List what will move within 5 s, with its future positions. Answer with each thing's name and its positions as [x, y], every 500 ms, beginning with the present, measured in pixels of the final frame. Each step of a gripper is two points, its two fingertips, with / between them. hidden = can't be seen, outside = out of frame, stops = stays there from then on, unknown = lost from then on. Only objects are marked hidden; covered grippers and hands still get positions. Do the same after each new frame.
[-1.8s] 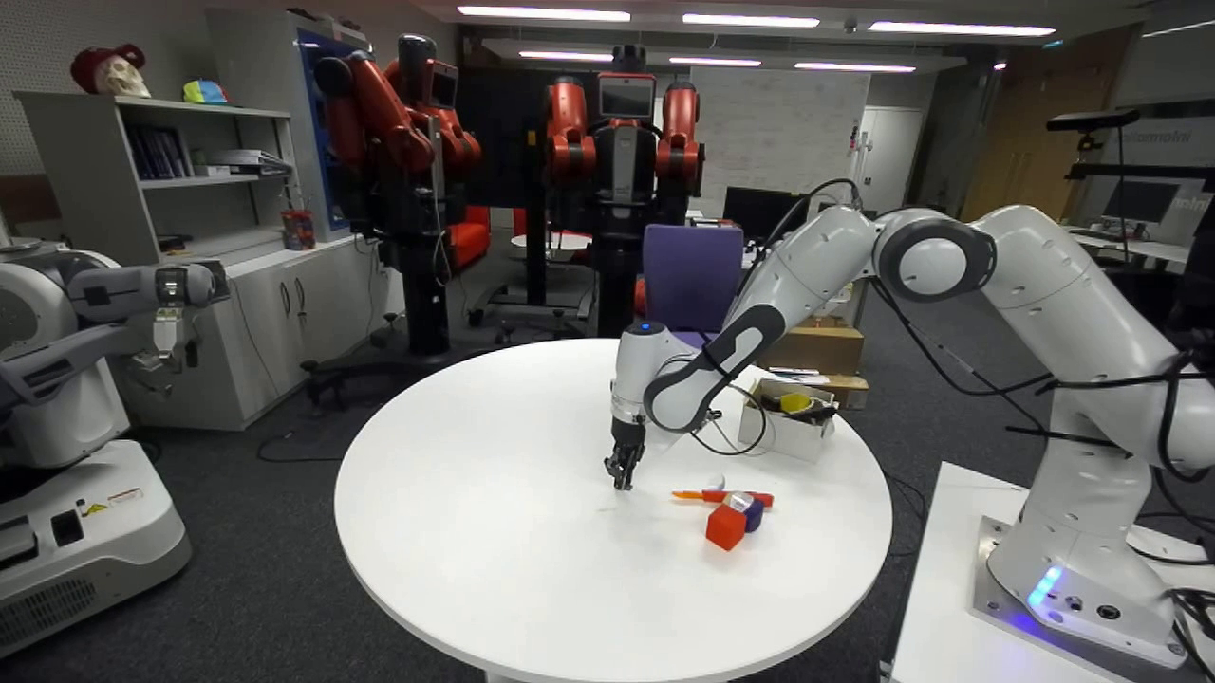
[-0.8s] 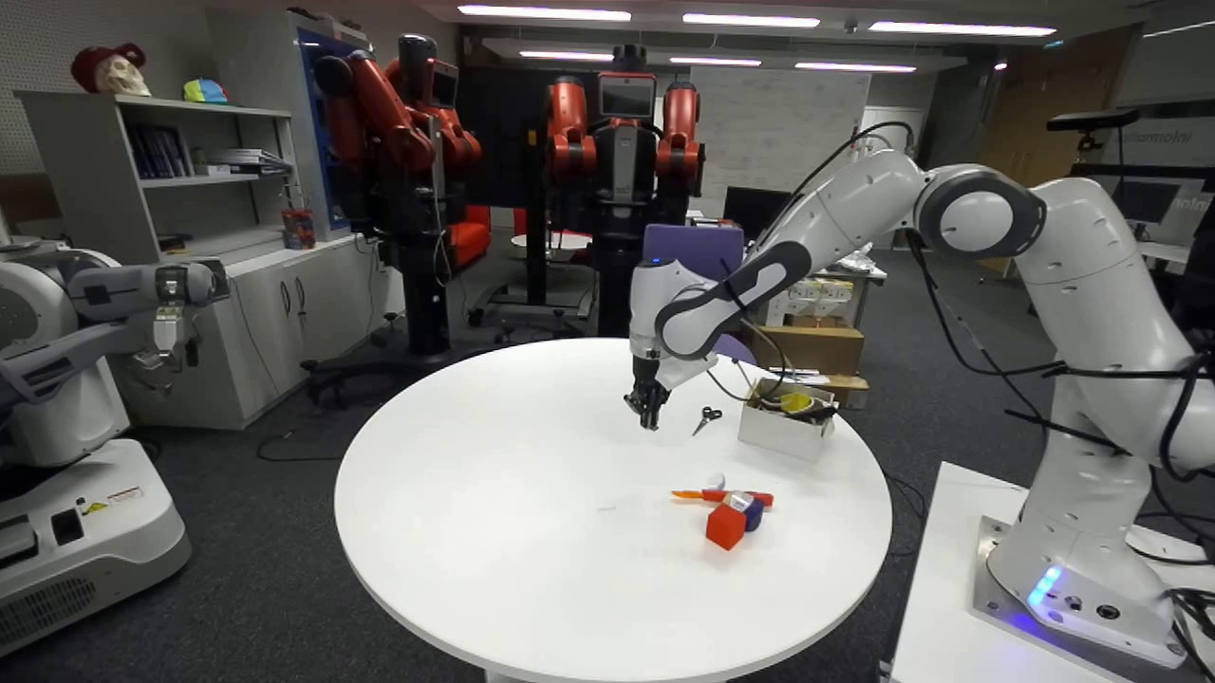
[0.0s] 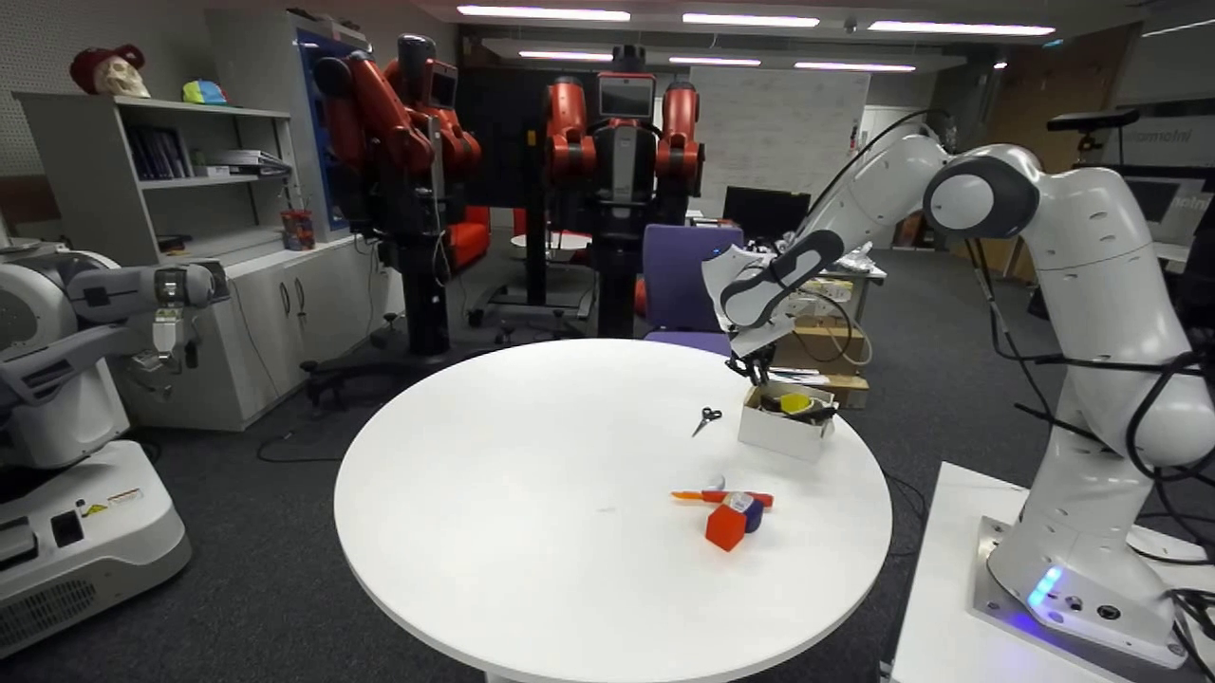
gripper: [763, 381]/[758, 384] [785, 392]/[779, 396] [786, 373]/[763, 388] [774, 357]/[742, 370] [725, 392]/[696, 401] [703, 432]/[687, 445] [715, 449]/[715, 466] [713, 447]/[717, 466] [701, 451]/[704, 472] [688, 464]/[690, 487] [690, 472]/[689, 496]

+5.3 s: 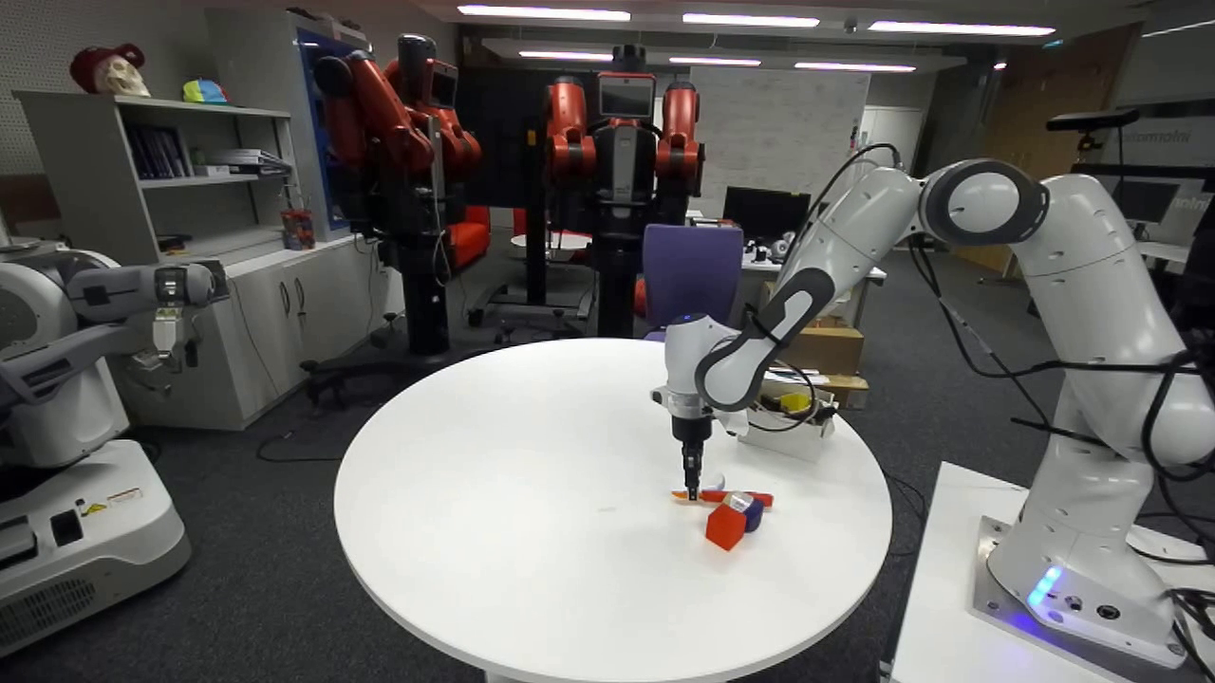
orange plastic knife: [725, 497] [725, 497] [726, 494] [727, 489] [731, 448] [752, 405] [757, 392] [759, 387] [761, 381] [770, 384] [779, 387]
gripper: [694, 475]/[693, 499] [697, 481]/[696, 497] [697, 489]/[697, 491] [696, 483]/[696, 485] [701, 437]/[700, 438] [724, 388]/[723, 389] [760, 360]/[758, 360] [757, 353]/[756, 353] [759, 354]/[758, 353] [769, 355]/[767, 355] [774, 360]/[772, 359]

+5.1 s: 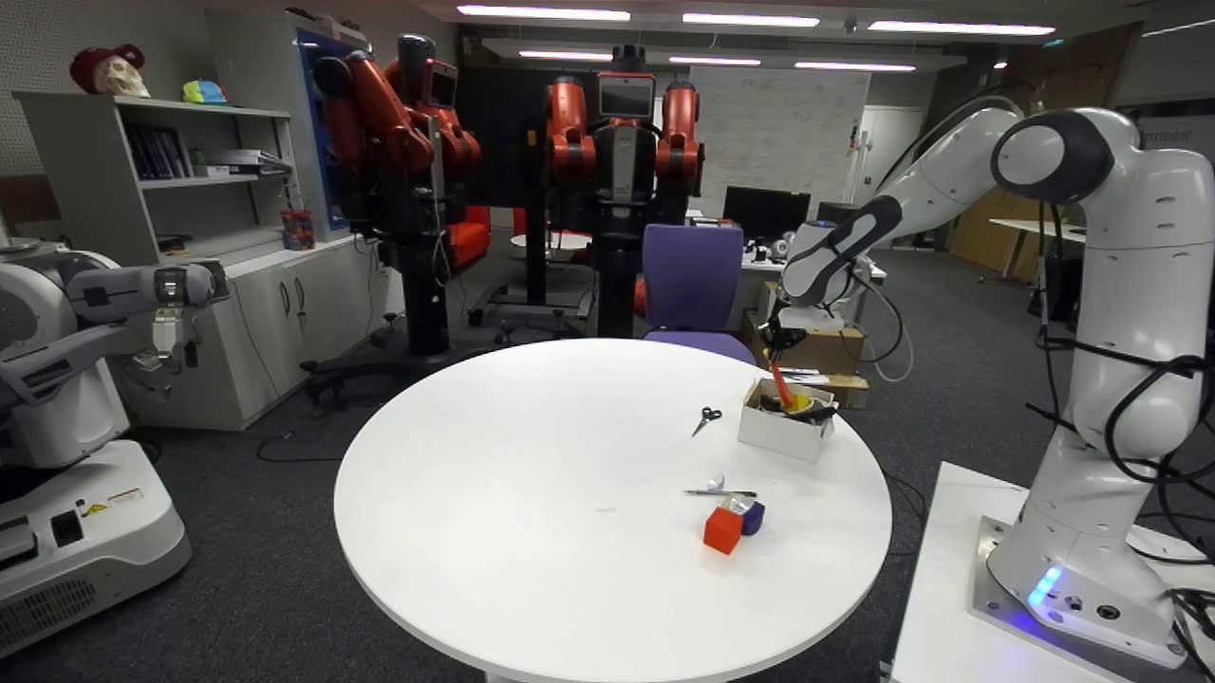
gripper: [773, 361]/[772, 361] [773, 367]/[768, 368] [773, 366]/[749, 365] [764, 379]/[737, 380] [747, 440]/[726, 450] [760, 456]/[738, 470] [746, 450]/[718, 460] [745, 463]/[712, 471] [746, 463]/[711, 471] [737, 469]/[702, 477] [725, 478]/[698, 485]

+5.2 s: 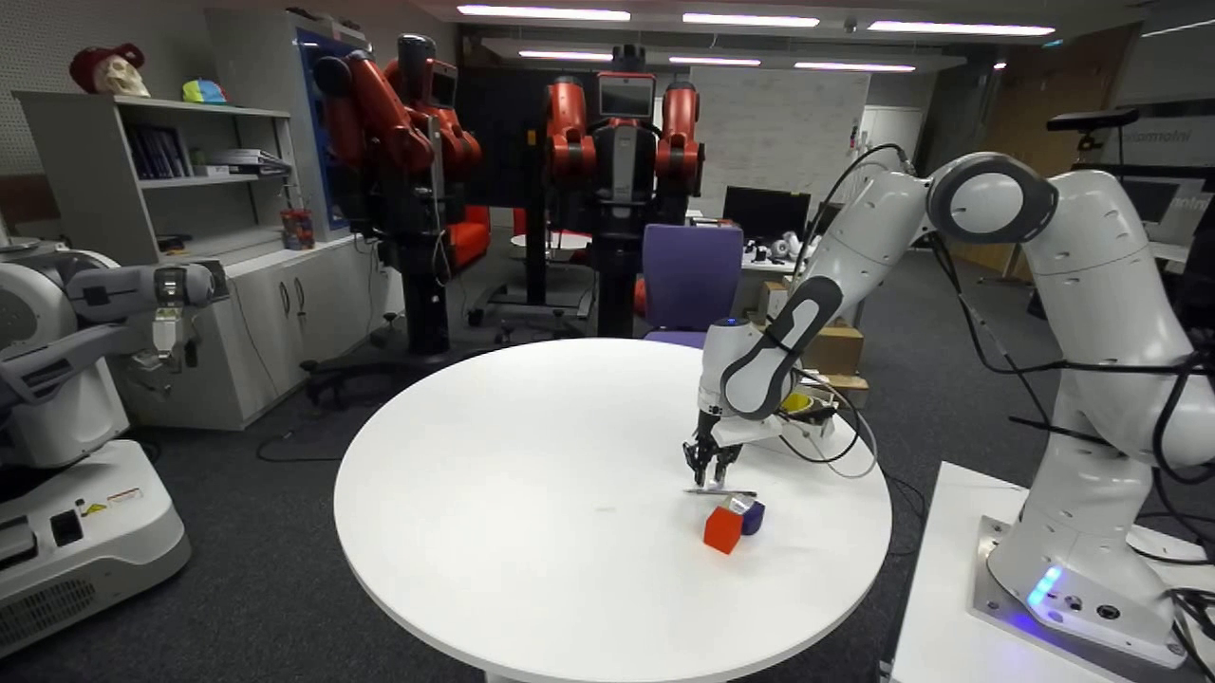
small white ball: [712, 480] [708, 443] [710, 404] [775, 374] hidden hidden hidden hidden hidden hidden hidden
gripper: [718, 480]/[699, 484] [703, 473]/[702, 473] [706, 412]/[706, 412] [779, 381]/[779, 381] [801, 370]/[792, 373] [793, 372]/[765, 379] [759, 401]/[733, 414] [735, 448]/[725, 467] [720, 471]/[724, 492] [715, 467]/[720, 489] [711, 467]/[716, 489]

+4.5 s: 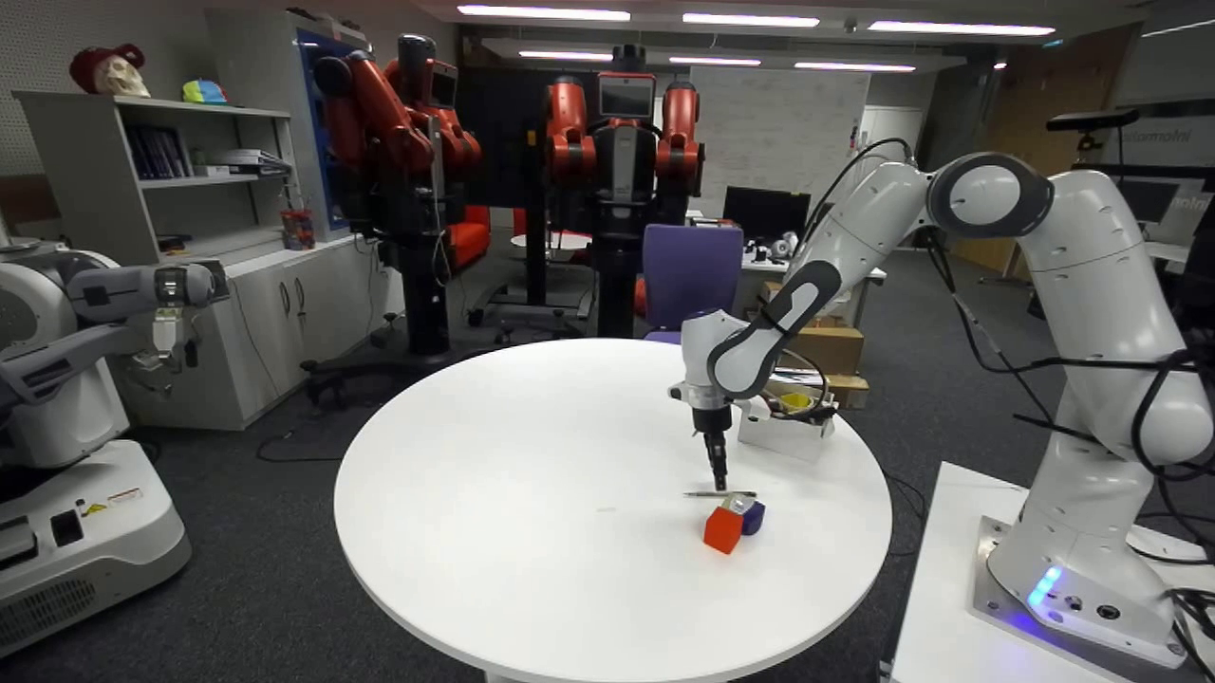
thin silver utensil: [721, 493] [721, 493] [721, 493] [721, 493] [721, 493] [721, 493] [721, 492] [730, 461] [741, 420] [755, 387] [767, 378]
gripper: [715, 467]/[721, 489] [711, 467]/[716, 489] [710, 470]/[715, 492] [708, 473]/[712, 498] [708, 476]/[709, 501] [704, 481]/[705, 506] [696, 485]/[696, 495] [699, 487]/[699, 489] [717, 436]/[716, 438] [736, 374]/[735, 375] [745, 362]/[744, 363]

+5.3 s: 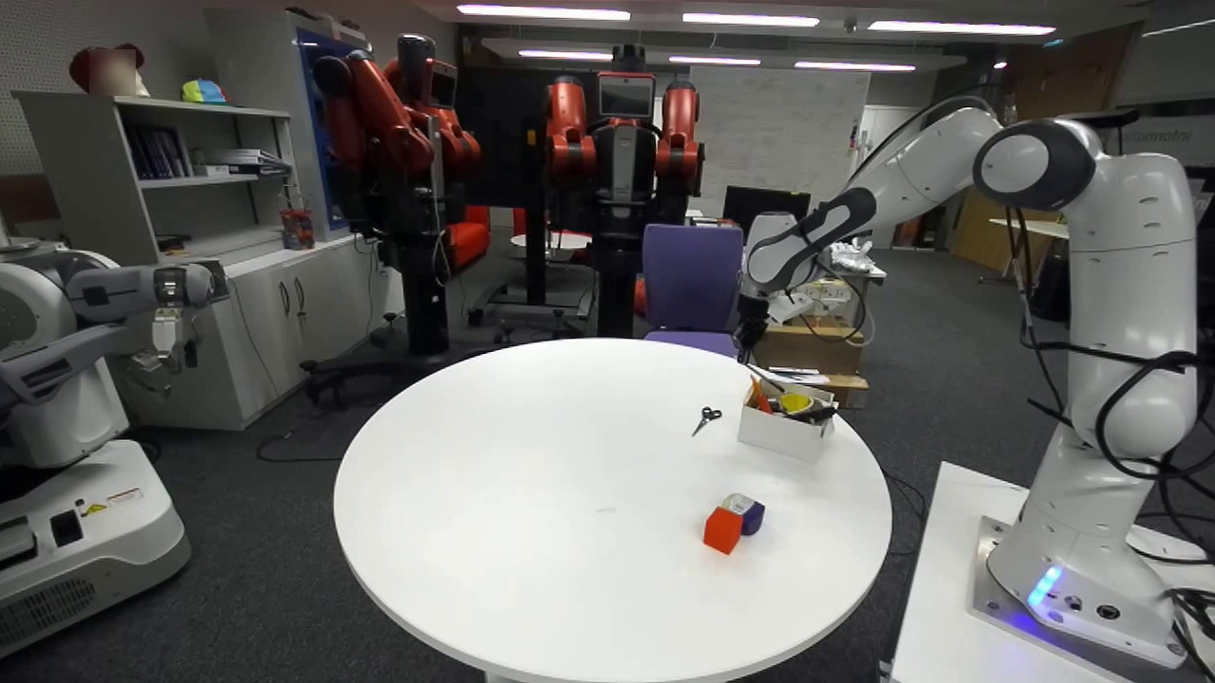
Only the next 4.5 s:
thin silver utensil: [765, 378] [774, 392] [778, 400] [779, 404] [780, 408] [780, 408] hidden hidden hidden hidden
gripper: [744, 362]/[743, 363] [752, 377]/[750, 378] [758, 385]/[756, 386] [761, 381]/[750, 389] [756, 384]/[744, 392] [761, 418]/[752, 424] [756, 450]/[742, 466] [755, 459]/[733, 482] [739, 477]/[716, 499] [742, 483]/[719, 507]

